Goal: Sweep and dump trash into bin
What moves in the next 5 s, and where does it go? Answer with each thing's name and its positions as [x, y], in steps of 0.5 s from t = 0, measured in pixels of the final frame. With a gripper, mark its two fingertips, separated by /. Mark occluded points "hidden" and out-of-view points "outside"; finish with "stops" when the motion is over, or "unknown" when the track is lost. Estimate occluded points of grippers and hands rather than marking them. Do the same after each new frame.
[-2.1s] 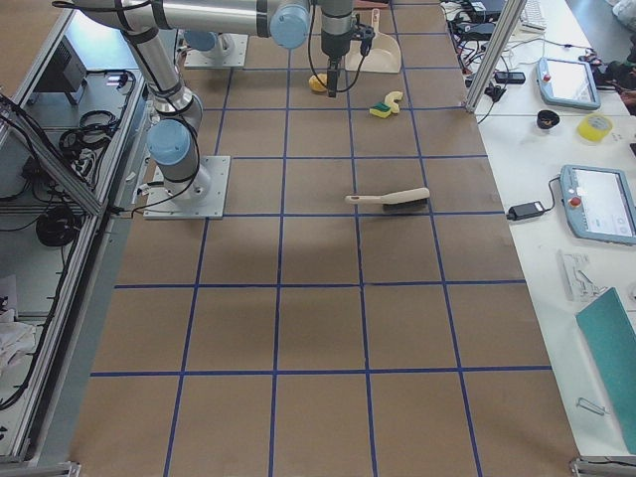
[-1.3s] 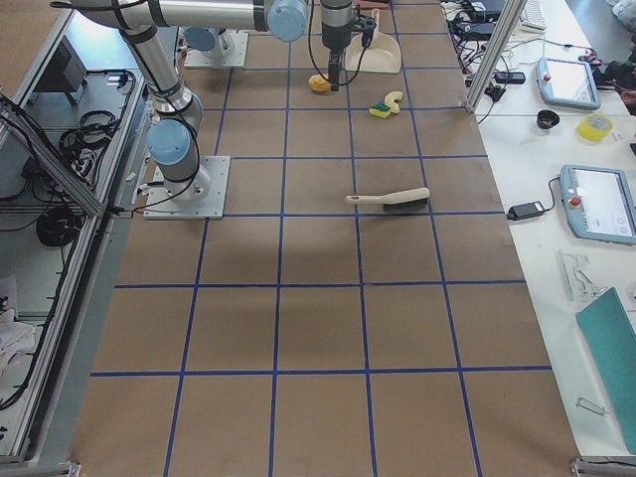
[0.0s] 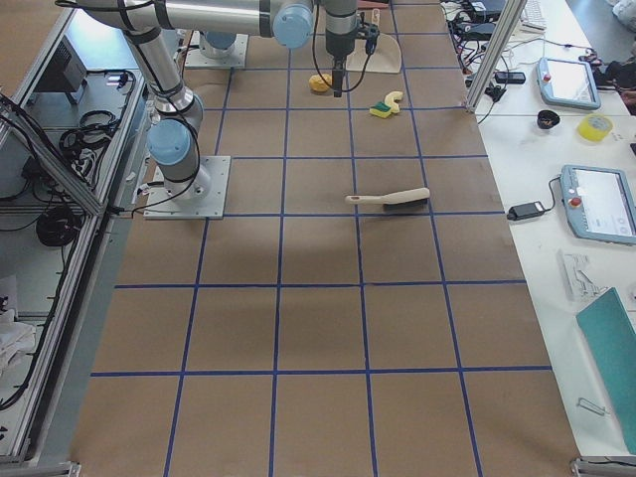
robot's left gripper: outside outside outside outside [366, 7]/[385, 10] [372, 12]/[392, 14] [372, 20]/[391, 21] [364, 22]/[383, 24] [367, 24]/[378, 25] [374, 22]/[381, 22] [381, 24]/[389, 23]
robot's right gripper: [341, 78]/[338, 98] [350, 100]/[351, 120] [364, 132]/[370, 153] [370, 163]/[378, 184] [367, 183]/[376, 205] [365, 189]/[374, 210] [359, 193]/[367, 212] [359, 194]/[365, 212] [360, 196]/[364, 211] stops

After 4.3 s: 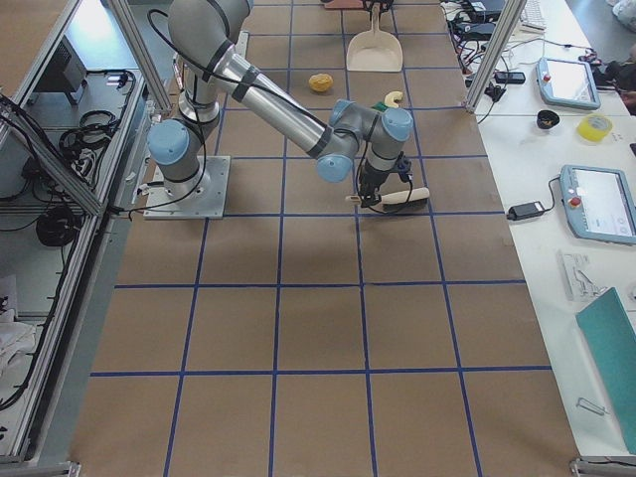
cream hand brush with black bristles: [394, 200] [394, 195] [394, 189] [393, 175] [390, 151] [387, 127] [383, 116] [379, 106] [376, 98] [373, 94] [371, 89]
beige dustpan: [375, 50] [381, 54] [387, 58] [390, 63] [390, 68] [390, 72] [388, 75] [386, 78] stops
pale yellow curved scrap: [394, 100] hidden hidden hidden hidden [394, 100] [395, 98] [396, 95] [396, 92] [395, 89] [394, 85]
robot's left gripper: [372, 22]/[379, 23] [378, 23]/[386, 23] [384, 26]/[391, 26] [384, 32]/[391, 31] [381, 39]/[389, 39] [380, 42]/[387, 42] [379, 45]/[386, 45] [379, 47]/[386, 47] stops
robot's right gripper: [361, 199]/[363, 208] [361, 200]/[363, 207] [363, 196]/[364, 202] [363, 172]/[364, 177] [360, 142]/[360, 147] [358, 122]/[358, 128] [357, 111]/[356, 117] [351, 102]/[351, 107] [350, 87]/[349, 92] [349, 82]/[349, 87] [345, 78]/[344, 83]

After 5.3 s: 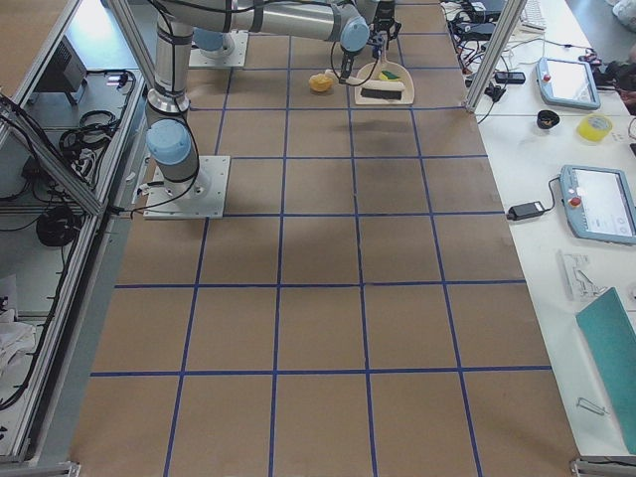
cream hand brush with black bristles: [370, 86] [355, 91] [340, 95] [332, 99] [325, 102] [321, 100] [317, 97] [314, 91] [313, 83] [311, 75] [314, 70]
beige dustpan: [384, 81] [385, 75] [387, 68] [377, 60] [363, 52] [348, 52] [332, 53] [325, 55] [326, 59] [327, 61] [330, 56]
green and yellow sponge: [389, 77] [390, 71] [392, 65] [382, 57] [368, 49] [353, 48] [337, 49] [331, 51] [332, 56] [333, 59] [335, 54]
pale yellow curved scrap: [394, 83] [395, 79] [396, 75] [386, 68] [372, 60] [356, 59] [339, 60] [333, 62] [336, 66] [338, 68] [341, 62]
orange bread-like lump: [320, 82] [320, 82] [320, 82] [320, 82] [320, 82] [320, 82] [320, 82] [320, 80] [319, 74] [318, 69] [320, 61]
robot's left gripper: [376, 50]/[387, 51] [379, 49]/[386, 49] [381, 41]/[389, 41] [378, 22]/[386, 21] [364, 21]/[371, 21] [341, 18]/[348, 18] [326, 18]/[333, 19] [330, 24]/[337, 24] [331, 28]/[338, 28] [323, 33]/[331, 33] [324, 36]/[331, 37]
robot's right gripper: [342, 79]/[341, 84] [329, 77]/[328, 82] [311, 85]/[310, 90] [302, 91]/[300, 95] [296, 93]/[295, 97] [294, 91]/[293, 96] [289, 87]/[287, 92] [287, 84]/[286, 88] [286, 78]/[284, 83] [286, 67]/[285, 71] [290, 56]/[289, 61]

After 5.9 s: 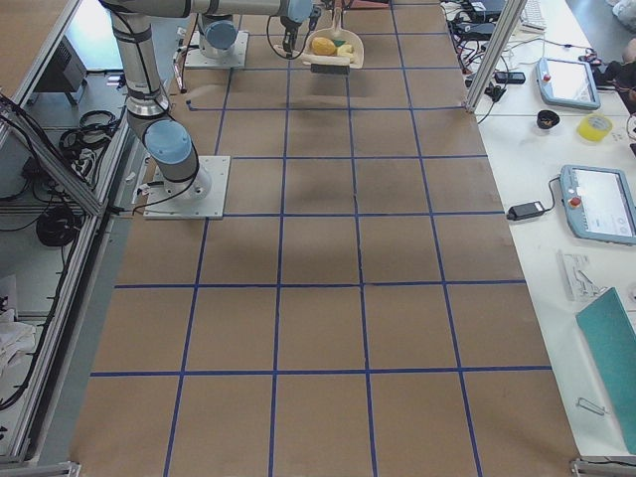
cream hand brush with black bristles: [319, 62] [347, 87] [374, 113] [383, 149] [394, 176] [394, 185] [392, 190] [389, 195] [386, 195] stops
beige dustpan: [335, 47] [350, 30] [364, 13] [370, 2] hidden hidden hidden hidden hidden hidden hidden
robot's left gripper: [334, 22]/[342, 23] [348, 6]/[356, 6] outside outside outside outside outside outside outside outside outside
robot's right gripper: [291, 55]/[289, 60] [318, 72]/[317, 77] [343, 110]/[343, 116] [351, 146]/[352, 151] [363, 175]/[364, 181] [362, 192]/[362, 198] [356, 197]/[357, 203] stops

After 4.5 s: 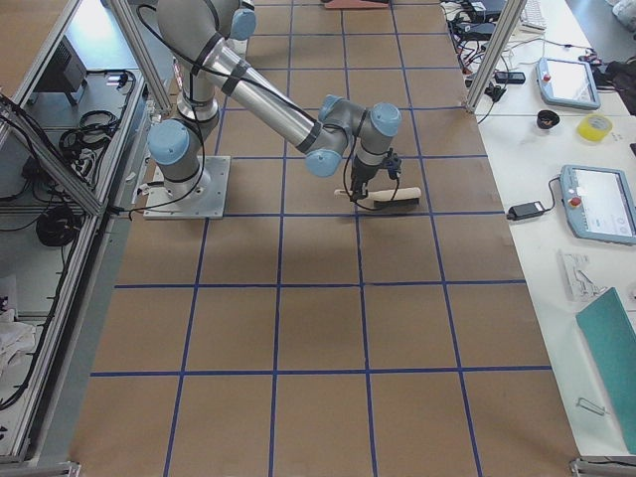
beige dustpan: hidden hidden hidden hidden hidden hidden hidden [377, 31] [378, 41] [378, 48] [377, 50]
robot's left gripper: outside outside outside outside outside outside outside [381, 6]/[388, 8] [381, 16]/[388, 16] [376, 18]/[383, 18] [373, 21]/[380, 22]
robot's right gripper: [352, 195]/[353, 202] [357, 196]/[357, 202] [355, 197]/[355, 203] [355, 197]/[356, 203] [356, 193]/[357, 206] [362, 186]/[364, 206] [364, 166]/[367, 188] [362, 136]/[364, 159] [349, 112]/[351, 134] [342, 94]/[344, 115] [342, 80]/[342, 102]

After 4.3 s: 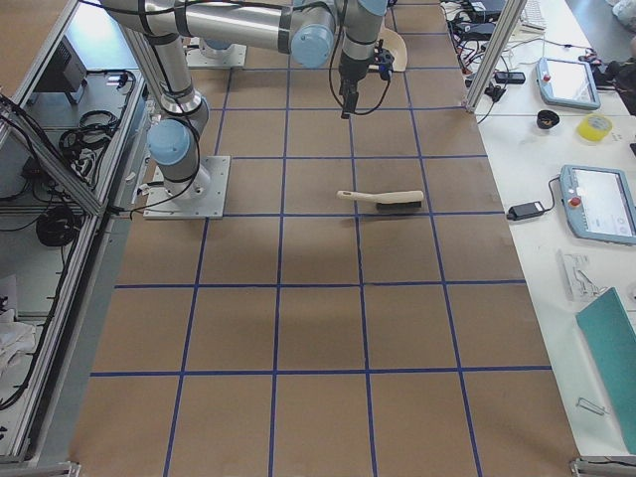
robot's left gripper: [377, 17]/[384, 18] [374, 21]/[381, 21] [371, 21]/[379, 21] [371, 21]/[379, 21] [369, 14]/[385, 14] outside outside outside outside outside outside
robot's right gripper: [343, 96]/[344, 118] [342, 86]/[343, 108] [341, 75]/[340, 97] [340, 76]/[339, 97] [339, 74]/[337, 94] [348, 69]/[344, 89] [347, 75]/[343, 94] stops

